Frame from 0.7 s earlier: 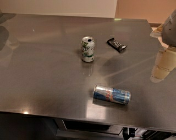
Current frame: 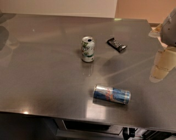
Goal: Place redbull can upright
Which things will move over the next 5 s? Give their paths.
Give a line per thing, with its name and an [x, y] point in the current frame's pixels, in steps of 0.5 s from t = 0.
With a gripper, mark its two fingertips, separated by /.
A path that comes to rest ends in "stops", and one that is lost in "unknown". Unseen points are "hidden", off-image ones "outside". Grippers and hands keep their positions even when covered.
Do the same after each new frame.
blue and silver Red Bull can: [112, 95] [112, 95] [112, 95] [112, 95] [112, 95] [112, 95] [114, 91] [117, 83] [117, 73] [116, 68] [115, 67]
robot gripper with beige fingers: [154, 80]/[150, 34] [138, 90]/[136, 43] [122, 101]/[122, 52] [110, 113]/[111, 66] [102, 120]/[105, 74] [101, 110]/[104, 83] [102, 99]/[105, 82] [105, 86]/[108, 73] [108, 73]/[111, 62] [110, 66]/[112, 54] [110, 64]/[114, 54]

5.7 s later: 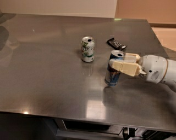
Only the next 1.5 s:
blue and silver Red Bull can: [115, 68] [115, 71] [115, 73] [114, 74]
robot gripper with beige fingers: [112, 63]/[117, 55] [112, 67]/[117, 58] [111, 70]/[116, 61] [110, 72]/[115, 62]

